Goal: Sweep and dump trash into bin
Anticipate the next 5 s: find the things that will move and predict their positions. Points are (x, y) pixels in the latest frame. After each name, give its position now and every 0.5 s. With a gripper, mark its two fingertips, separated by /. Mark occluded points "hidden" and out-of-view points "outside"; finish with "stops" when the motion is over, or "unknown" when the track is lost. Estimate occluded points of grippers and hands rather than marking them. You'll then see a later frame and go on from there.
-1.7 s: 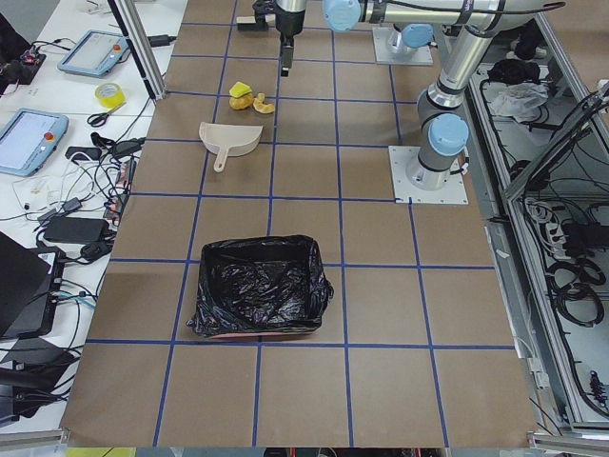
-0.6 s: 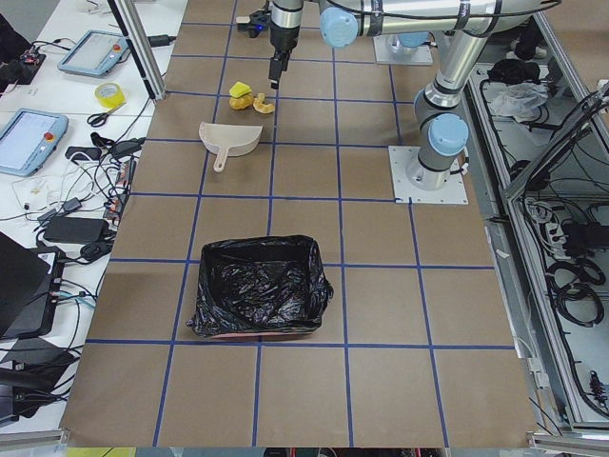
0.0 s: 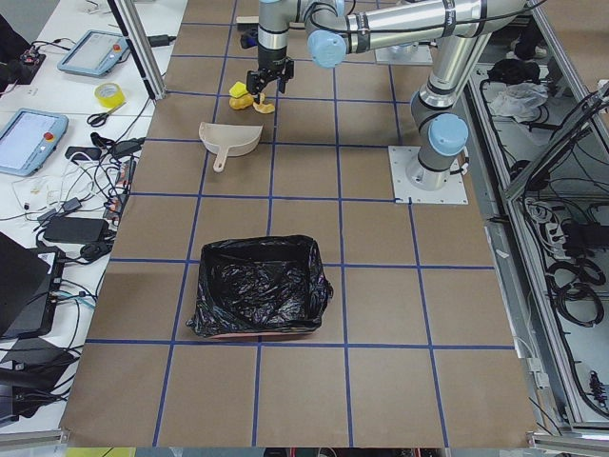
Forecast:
hand brush with black bristles: (260, 20) hidden hidden hidden (260, 20) (260, 20) (258, 21) (255, 23) (252, 25) (252, 37) (254, 52)
robot's left gripper: (259, 103)/(281, 92) (246, 112)/(273, 107) (231, 118)/(259, 117) (212, 121)/(239, 123) (202, 137)/(228, 139) (205, 149)/(231, 150) (212, 154)/(238, 152) (211, 155)/(237, 154) (211, 159)/(235, 158) (213, 163)/(236, 161) (220, 164)/(229, 163)
robot's right gripper: outside outside (283, 10)/outside (284, 16)/(282, 5) (286, 18)/(285, 7) (286, 21)/(284, 11) (285, 21)/(285, 17) (284, 19)/(284, 17) (277, 25)/(277, 22) (275, 45)/(276, 42) (282, 64)/(284, 60)

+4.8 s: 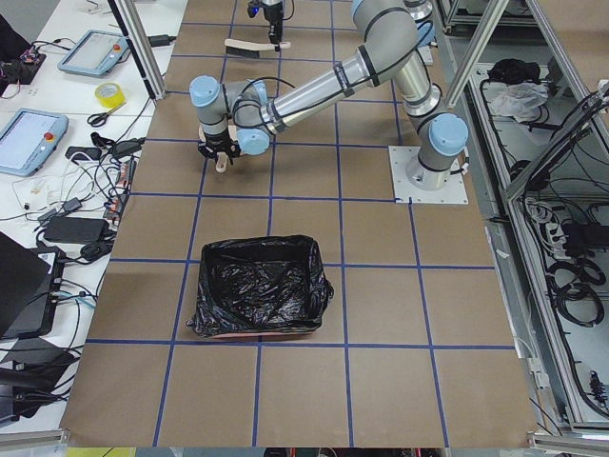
hand brush with black bristles: (253, 48) (255, 61) (257, 74) (259, 87) hidden hidden hidden hidden (269, 94) hidden hidden
robot's right gripper: (280, 59)/(281, 56) (290, 74)/(292, 70) (296, 84)/(298, 81) (288, 93)/(290, 90) (280, 105)/(282, 101) (276, 120)/(278, 116) (277, 125)/(279, 121) (286, 102)/(287, 98) (298, 102)/(299, 98) (298, 109)/(300, 105) (293, 115)/(295, 111)

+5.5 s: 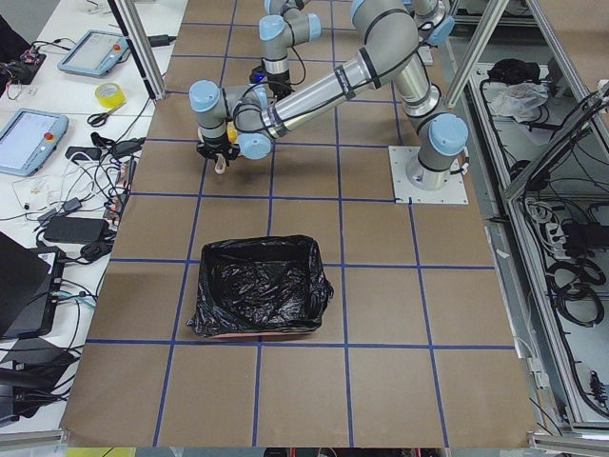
beige dustpan: (229, 142) (229, 153) (229, 163) (230, 176) (238, 199) (246, 221) (249, 249) (252, 277) (255, 289) (258, 287) (262, 285)
hand brush with black bristles: hidden hidden hidden (255, 31) (254, 19) (253, 7) (254, 11) (255, 16) (257, 18) stops
yellow sponge piece: hidden hidden hidden (230, 160) (238, 179) (246, 198) hidden hidden hidden hidden hidden
orange oval bread roll: (229, 133) (229, 144) (228, 155) (229, 167) (236, 188) (243, 208) (244, 237) (245, 265) hidden hidden hidden
croissant: hidden hidden hidden (242, 170) (252, 190) (262, 211) (263, 238) (264, 265) (269, 276) (278, 273) (287, 270)
robot's left gripper: (218, 164)/(228, 165) (218, 167)/(227, 167) (215, 177)/(224, 177) (210, 203)/(220, 204) (213, 222)/(225, 223) (221, 245)/(233, 247) (227, 284)/(240, 287) (231, 313)/(245, 313) (234, 338)/(249, 337) (243, 332)/(258, 330) (241, 315)/(256, 312)
robot's right gripper: (283, 123)/(285, 120) (279, 120)/(282, 117) (282, 83)/(285, 79) (283, 32)/(284, 29) (284, 10)/(285, 6) (278, 9)/(278, 6) (276, 18)/(276, 15) (277, 18)/(277, 16) (280, 20)/(280, 17) (283, 19)/(283, 16) (282, 20)/(283, 11)

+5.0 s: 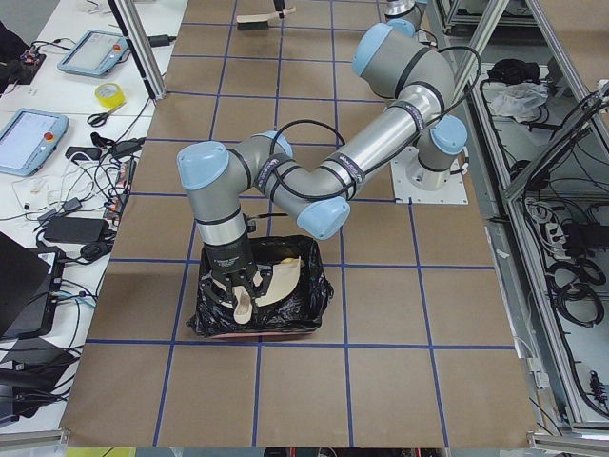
beige dustpan: (262, 285) (262, 281) (252, 243) (235, 184) (225, 147) (226, 144) stops
robot's left gripper: (240, 315)/(256, 312) (242, 306)/(257, 304) (225, 266)/(239, 266) (209, 202)/(221, 201) (206, 167)/(216, 167) (204, 162)/(214, 163) (211, 159)/(220, 160) (214, 161)/(223, 162) (210, 156)/(225, 157) (212, 124)/(236, 123) (235, 98)/(259, 89)
robot's right gripper: (282, 20)/(283, 11) (280, 17)/(281, 7) (279, 9)/outside outside outside outside outside outside stops

